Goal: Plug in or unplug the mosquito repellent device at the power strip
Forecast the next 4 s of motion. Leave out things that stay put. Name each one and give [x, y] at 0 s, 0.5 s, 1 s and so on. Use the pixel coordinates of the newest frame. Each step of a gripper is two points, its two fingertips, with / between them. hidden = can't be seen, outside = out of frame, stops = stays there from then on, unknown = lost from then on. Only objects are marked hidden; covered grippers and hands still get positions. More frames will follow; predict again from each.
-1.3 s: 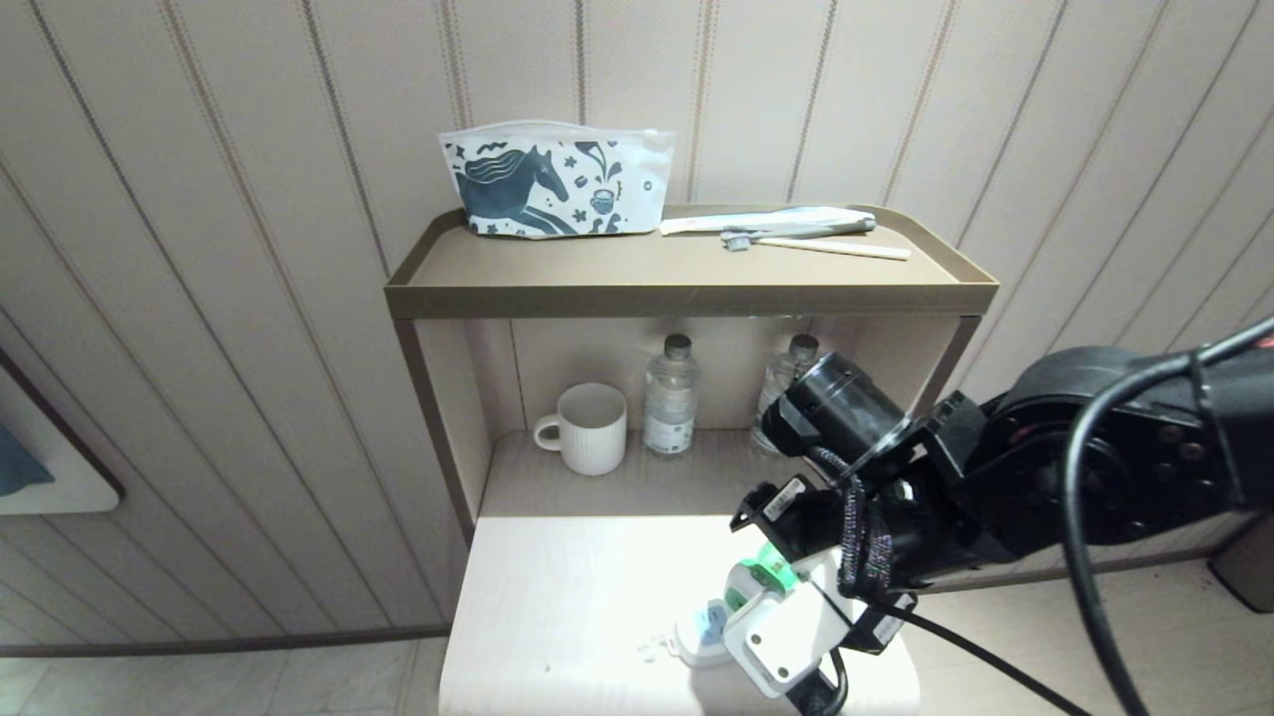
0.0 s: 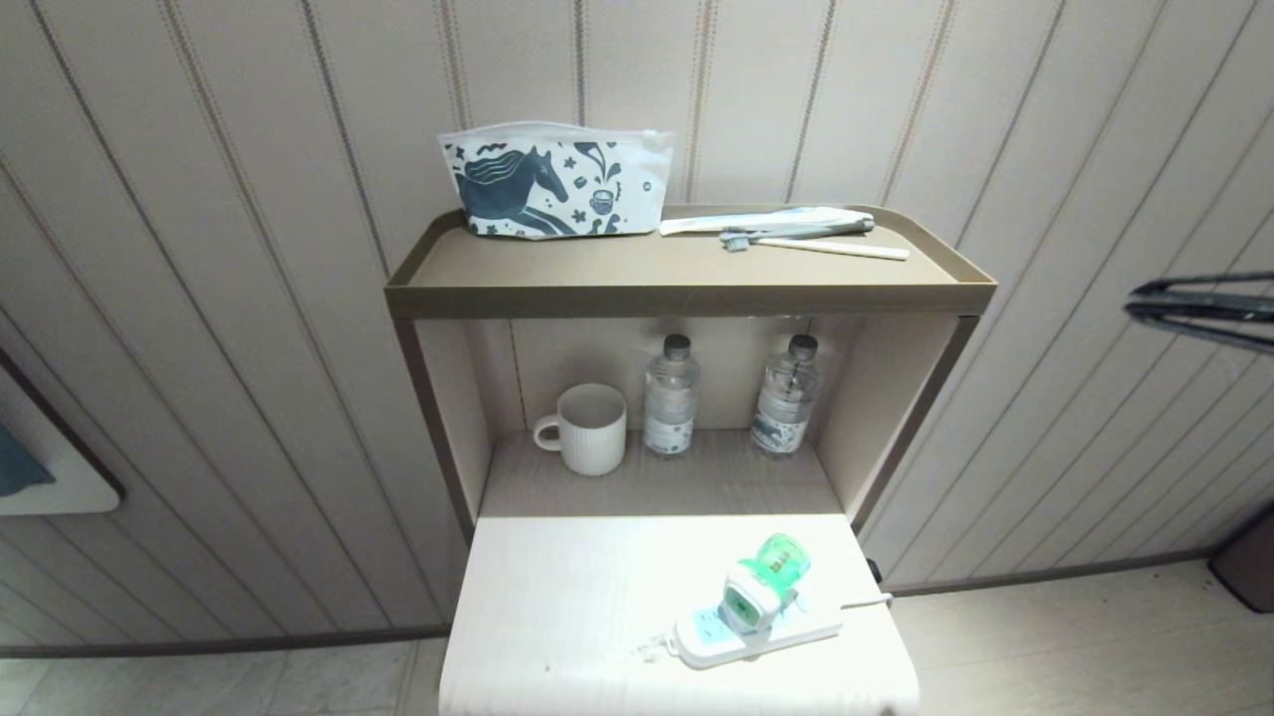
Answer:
robot's right gripper: [1122, 309]/[1124, 302] outside outside outside outside outside outside stops

